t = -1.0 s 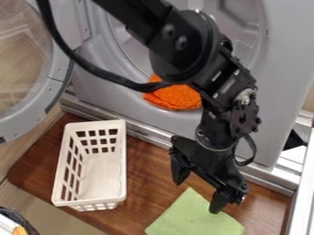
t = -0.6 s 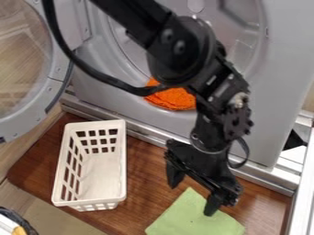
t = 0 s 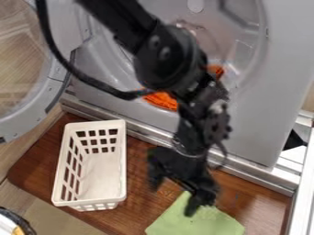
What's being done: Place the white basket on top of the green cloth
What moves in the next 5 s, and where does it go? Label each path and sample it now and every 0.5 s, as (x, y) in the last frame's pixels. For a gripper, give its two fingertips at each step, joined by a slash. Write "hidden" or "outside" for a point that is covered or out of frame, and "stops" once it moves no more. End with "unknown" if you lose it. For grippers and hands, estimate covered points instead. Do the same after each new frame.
white plastic basket: (92, 165) (92, 165) (96, 164) (92, 165) (91, 166) (93, 166) (95, 167) (110, 166) (155, 178) (187, 195) (201, 205)
black robot gripper: (154, 190)/(188, 215) (133, 174)/(169, 189) (126, 165)/(160, 175) (108, 165)/(143, 172) (110, 168)/(130, 172) (115, 170)/(130, 174) (120, 172)/(130, 175) (135, 176)/(145, 180) (179, 194)/(188, 200) (206, 213)/(217, 221) (207, 217)/(229, 233)

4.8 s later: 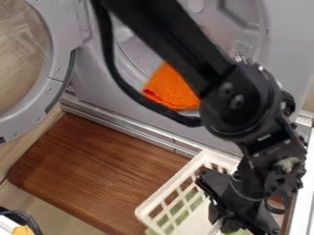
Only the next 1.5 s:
white plastic basket: (198, 204) (205, 207) (212, 213) (210, 212)
black robot gripper: (213, 223)/(225, 232) (201, 209)/(234, 233) (196, 196)/(236, 226) (194, 178)/(236, 208)

